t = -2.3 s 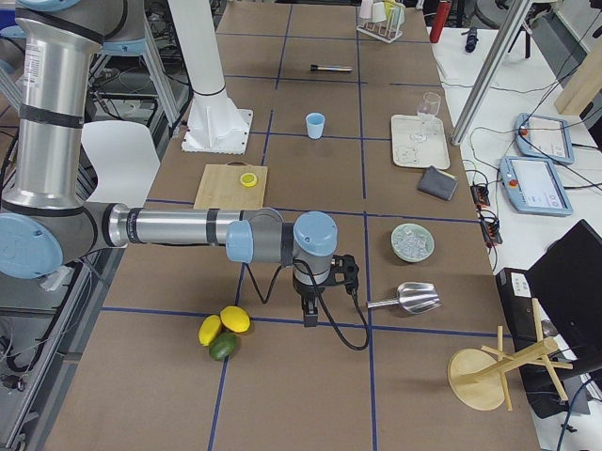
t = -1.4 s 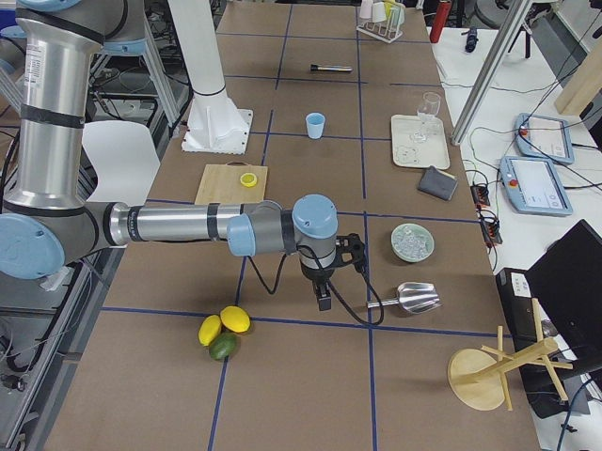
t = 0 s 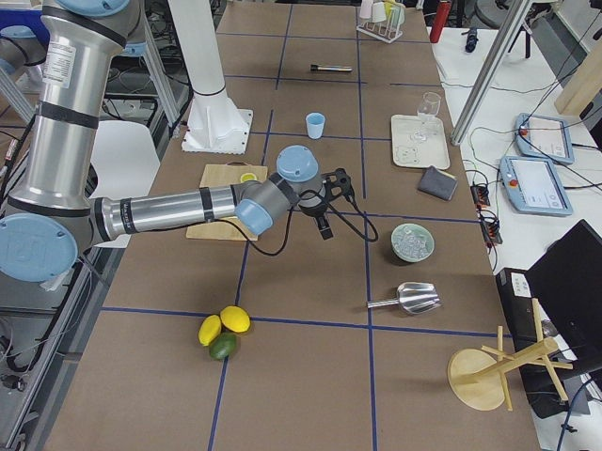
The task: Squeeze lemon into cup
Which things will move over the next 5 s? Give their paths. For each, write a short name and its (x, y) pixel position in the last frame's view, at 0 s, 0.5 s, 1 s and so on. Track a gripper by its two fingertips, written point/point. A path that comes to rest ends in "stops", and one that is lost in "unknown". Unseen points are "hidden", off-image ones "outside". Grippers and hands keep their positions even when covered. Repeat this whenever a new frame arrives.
yellow lemon slice: (248, 179) (248, 179) (248, 179) (248, 179) (248, 179) (248, 179) (249, 179) (250, 179) (251, 179) (252, 174) (253, 166)
yellow lemon slice: (248, 179) (248, 179) (248, 179) (248, 179) (248, 179) (248, 179) (249, 180) (250, 180) (251, 180) (252, 175) (253, 167)
robot's right gripper: (318, 208)/(328, 234) (299, 180)/(302, 205) (280, 179)/(281, 200) (268, 168)/(266, 186) (254, 163)/(253, 181) (250, 169)/(248, 186) (249, 172)/(248, 188) (249, 173)/(248, 188) (249, 176)/(248, 188) (249, 175)/(248, 186) (250, 164)/(249, 175)

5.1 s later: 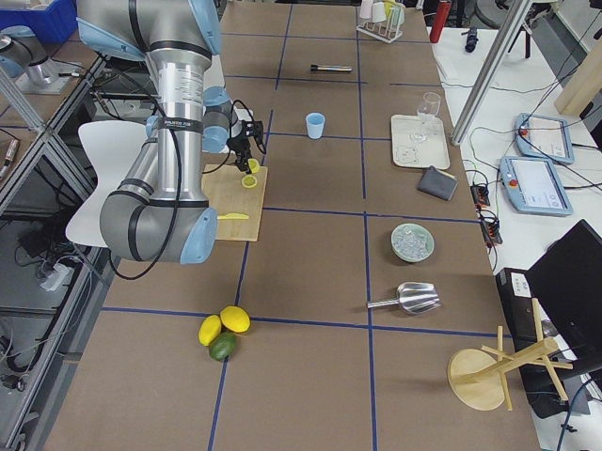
yellow lemon slice: (253, 165) (267, 151) (282, 137) (296, 123) (318, 106) hidden hidden hidden hidden hidden hidden
yellow lemon slice: (253, 166) (261, 167) (268, 168) (276, 169) (276, 169) (276, 169) (276, 169) hidden hidden hidden (276, 169)
robot's right gripper: (251, 162)/(250, 174) (258, 155)/(256, 164) (268, 141)/(267, 149) (293, 123)/(291, 130) (314, 106)/(312, 113) (319, 108)/(318, 113) (317, 107)/(316, 117) (318, 103)/(316, 116) (334, 105)/(335, 119) (359, 128)/(366, 145) (353, 184)/(366, 202)

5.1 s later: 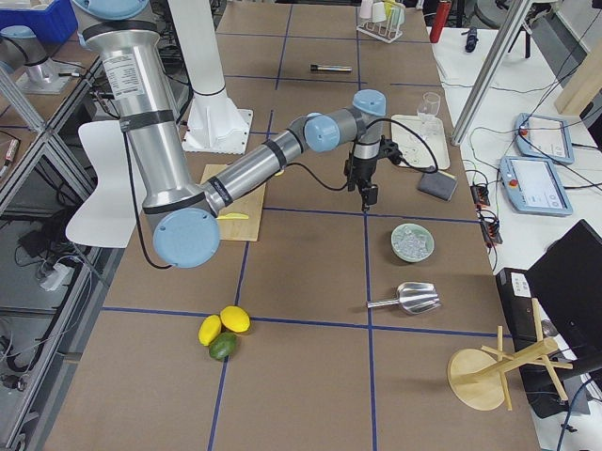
robot's left gripper: outside outside (355, 10)/(346, 16) (344, 41)/(339, 47) (345, 55)/(344, 61) (341, 62)/(340, 68) (339, 66)/(338, 72) (339, 67)/(337, 73) (338, 69)/(338, 73) (339, 69)/(339, 72) (347, 67)/(345, 70)
robot's right gripper: (351, 192)/(364, 210) (344, 241)/(352, 266) (331, 264)/(336, 293) (327, 270)/(331, 301) (325, 272)/(328, 302) stops

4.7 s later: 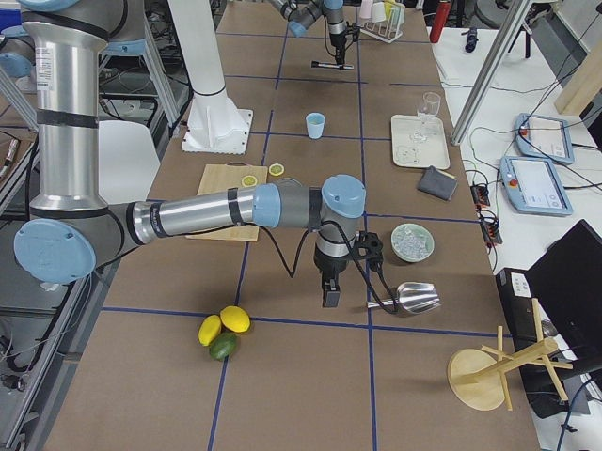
steel muddler with black tip: (332, 66) (344, 63) (345, 59) (345, 55) (334, 69) (324, 82) (323, 92) (321, 102) (320, 106) (320, 98) (326, 89)
robot's left gripper: (340, 68)/(339, 71) (352, 66)/(349, 68) (361, 54)/(356, 57) (352, 48)/(346, 49) (333, 61)/(326, 61) (329, 72)/(322, 73) (329, 82)/(322, 83) (327, 91)/(320, 93) (324, 99)/(318, 101) (323, 96)/(316, 98) (330, 75)/(324, 76)
robot's right gripper: (323, 274)/(327, 305) (322, 275)/(325, 306) (319, 278)/(321, 309) (315, 280)/(317, 312) (310, 279)/(311, 311) (306, 282)/(307, 315) stops

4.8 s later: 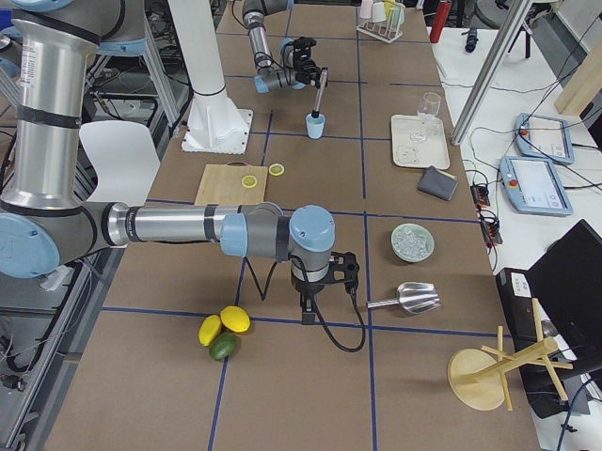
steel muddler with black tip: (320, 94) (334, 82) (346, 73) (356, 67) (353, 66) (345, 66) (338, 66) stops
robot's left gripper: (325, 84)/(319, 85) (340, 69)/(334, 70) (359, 66)/(354, 68) (370, 66)/(366, 69) (361, 64)/(359, 68) (348, 63)/(347, 67) (344, 67)/(343, 71) (343, 66)/(342, 73) (347, 58)/(344, 70) (364, 16)/(356, 29) outside/(346, 1)

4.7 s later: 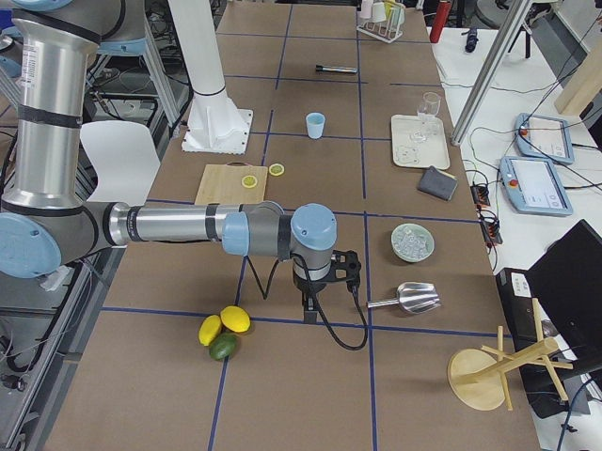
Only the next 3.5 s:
robot's left gripper: (363, 2)/(356, 14) outside outside stops

